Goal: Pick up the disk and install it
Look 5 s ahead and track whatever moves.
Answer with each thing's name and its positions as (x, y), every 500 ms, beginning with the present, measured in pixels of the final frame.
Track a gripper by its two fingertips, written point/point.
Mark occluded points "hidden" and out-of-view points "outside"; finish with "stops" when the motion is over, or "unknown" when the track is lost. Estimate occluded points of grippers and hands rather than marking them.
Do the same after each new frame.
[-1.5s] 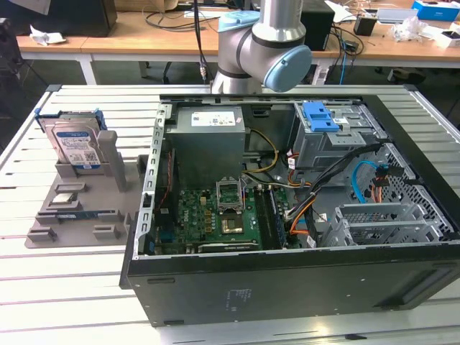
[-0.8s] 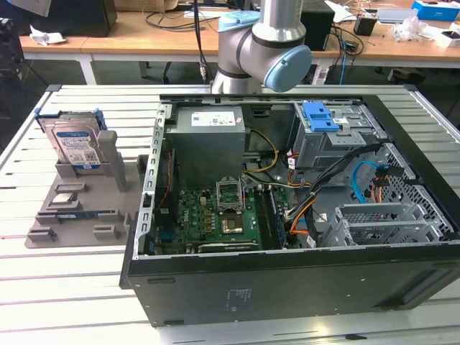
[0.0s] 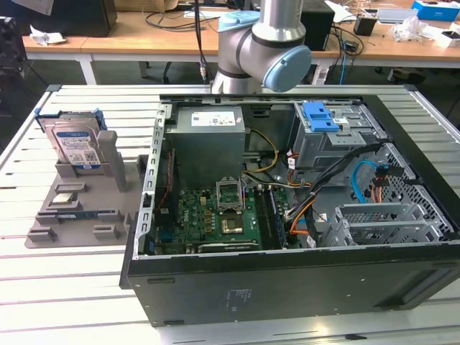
black two-finger gripper: (5, 107)/(20, 87) (12, 106)/(28, 87) (20, 106)/(36, 87) (26, 105)/(42, 87) (29, 106)/(44, 88) (31, 106)/(46, 88) (33, 107)/(48, 89) (36, 107)/(50, 90) (42, 112)/(55, 94) (49, 117)/(61, 99) (49, 116)/(60, 98)

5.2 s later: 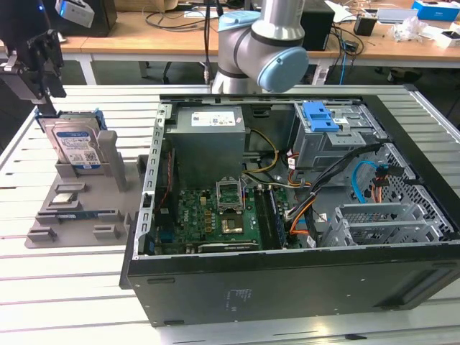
black two-finger gripper: (49, 116)/(60, 97) (51, 120)/(62, 102) (54, 123)/(64, 107) (57, 127)/(66, 112) (59, 132)/(69, 117) (62, 137)/(71, 121) (64, 141)/(73, 125) (64, 140)/(71, 128) stops

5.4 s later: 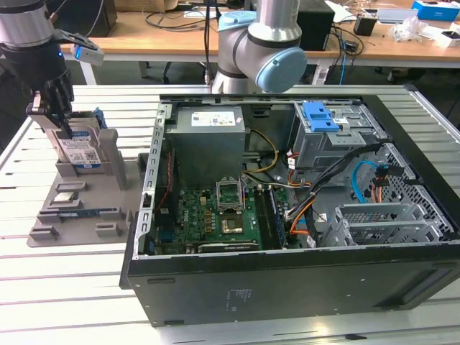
hard disk in blue caddy: (78, 142) (77, 138) (75, 134) (74, 130) (72, 125) (70, 120) (68, 114) (65, 108) (63, 101) (61, 95) (57, 85)
black two-finger gripper: (65, 139)/(69, 130) (63, 135)/(67, 127) (61, 132)/(65, 123) (59, 126)/(63, 118) (56, 120)/(61, 112) (54, 114)/(59, 106) (51, 108)/(56, 99) (48, 102)/(53, 93) (45, 94)/(50, 85) (42, 88)/(47, 79) (37, 77)/(43, 68)

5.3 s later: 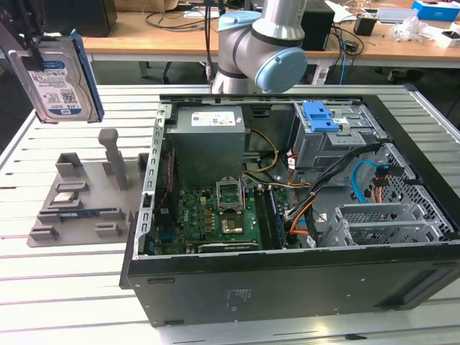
hard disk in blue caddy: (55, 79) (51, 70) (47, 61) (44, 52) (40, 42) (36, 33) (33, 22) (29, 17) (26, 12) (22, 7) (19, 2)
black two-finger gripper: (34, 70)/(40, 62) (30, 60)/(36, 51) (25, 49)/(31, 41) (21, 39)/(27, 30) (16, 28)/(23, 20) (12, 17)/(18, 10) (7, 5)/(14, 0) outside outside outside outside

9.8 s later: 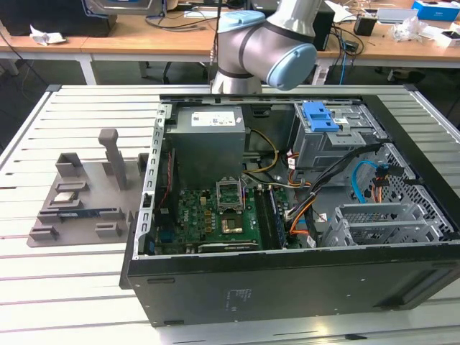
hard disk in blue caddy: hidden hidden hidden (147, 1) (149, 2) (152, 4) (156, 7) (159, 13) (163, 20) (167, 27) (171, 35)
black two-finger gripper: outside outside outside outside outside outside outside outside outside (153, 9)/(155, 1) (159, 19)/(160, 11)

